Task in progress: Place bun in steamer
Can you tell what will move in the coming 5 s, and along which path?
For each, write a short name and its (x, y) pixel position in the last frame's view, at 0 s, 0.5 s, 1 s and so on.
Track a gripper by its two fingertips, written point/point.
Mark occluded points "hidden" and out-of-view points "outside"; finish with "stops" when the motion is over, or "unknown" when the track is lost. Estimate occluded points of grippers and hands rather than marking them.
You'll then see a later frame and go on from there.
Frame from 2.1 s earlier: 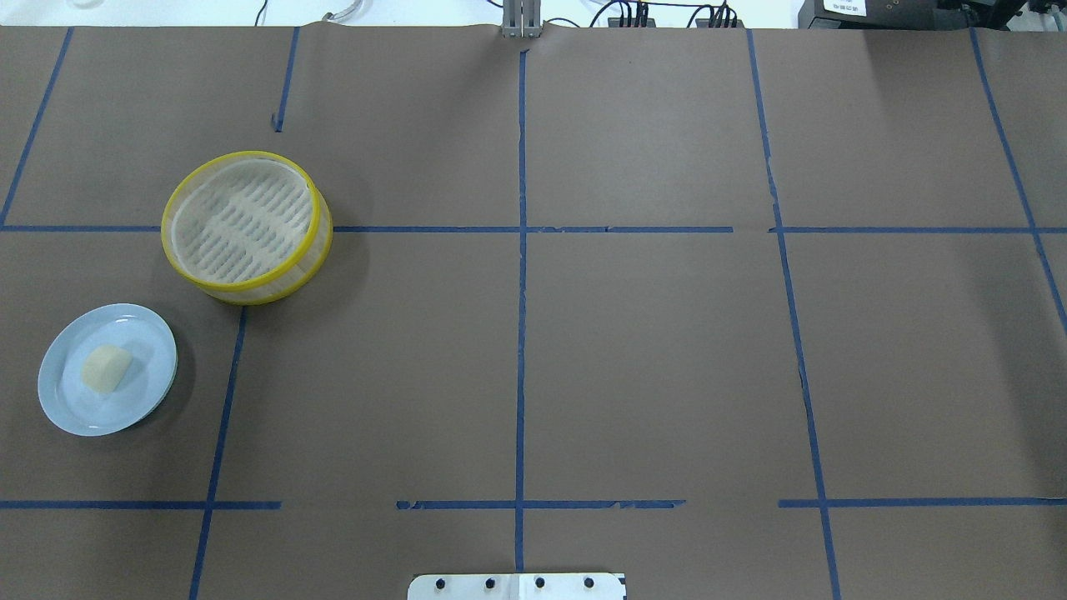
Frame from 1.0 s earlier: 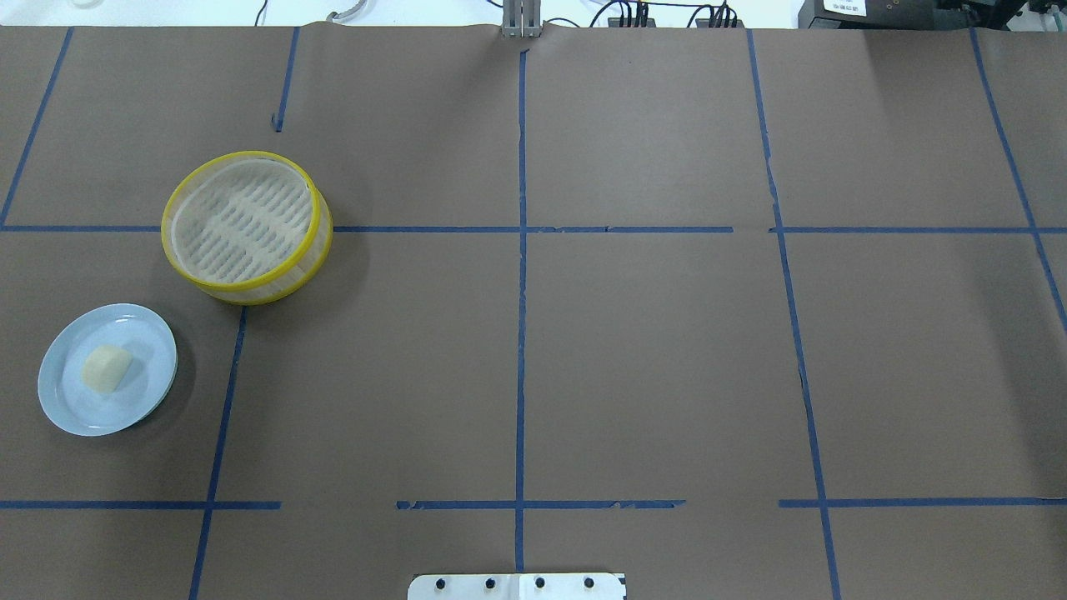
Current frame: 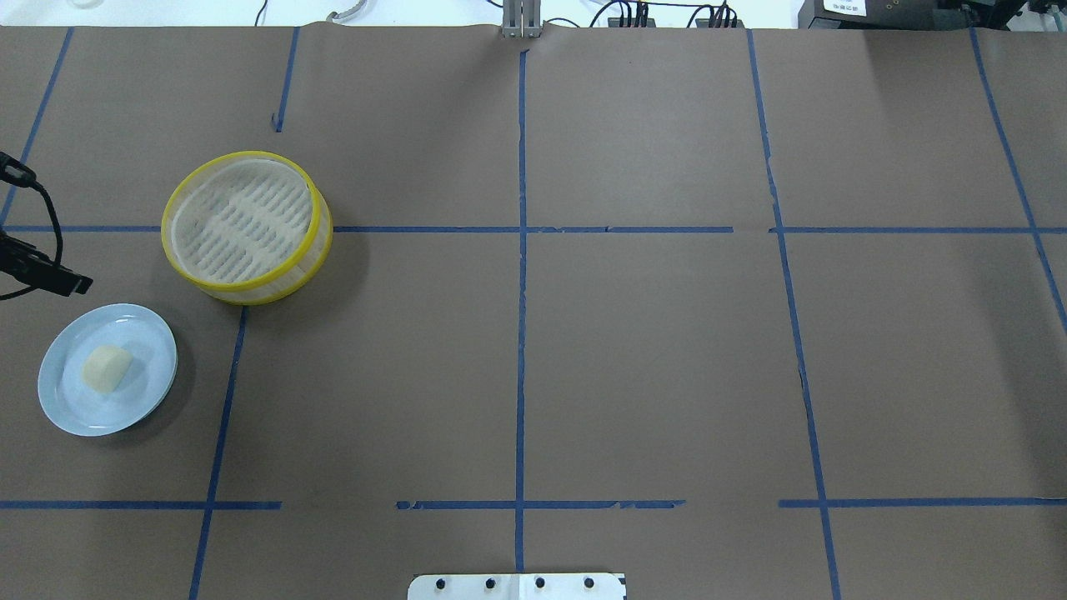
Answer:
white bun: (107, 368) (107, 368) (107, 368) (107, 368) (107, 368) (111, 368) (115, 368) (119, 366) (116, 349) (118, 294) (153, 243)
black robot gripper: (87, 288)/(92, 280) (109, 350)/(113, 341) (124, 395)/(128, 385) (126, 394)/(131, 384) (130, 391)/(133, 381) (130, 386)/(134, 377) (130, 379)/(135, 371) (130, 374)/(135, 367) (125, 356)/(129, 349) (128, 301)/(132, 293) (165, 248)/(168, 239)

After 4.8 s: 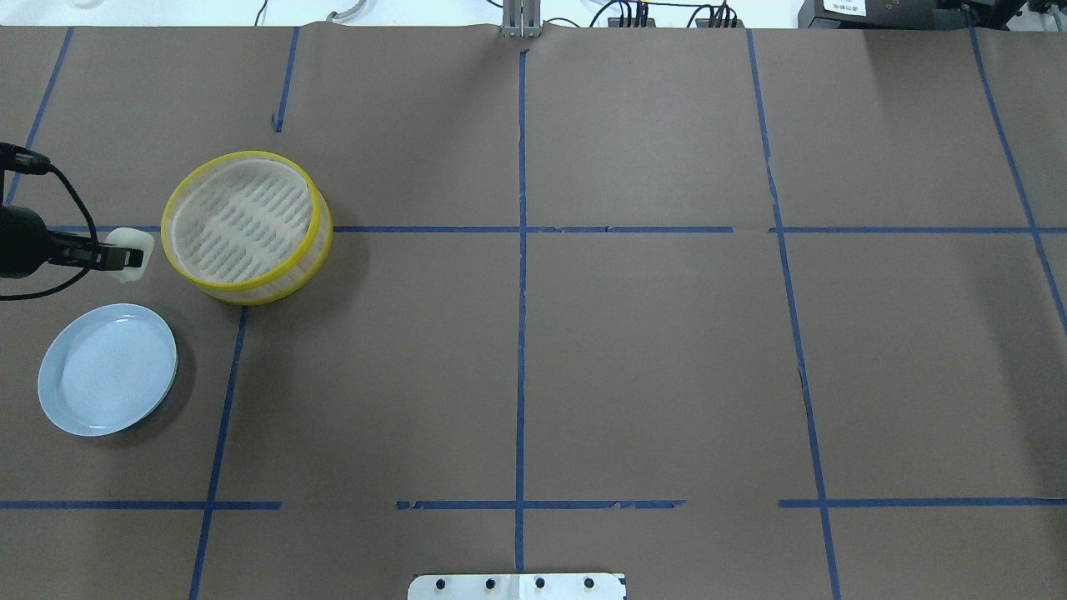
white bun: (128, 255) (191, 226) (242, 214) (243, 221) stops
black robot gripper: (140, 260)/(143, 252) (204, 231)/(207, 220) (255, 217)/(257, 205) (260, 222)/(262, 211) (258, 226)/(261, 214) (252, 212)/(254, 198) (246, 197)/(247, 182) (243, 190)/(243, 173) outside outside outside

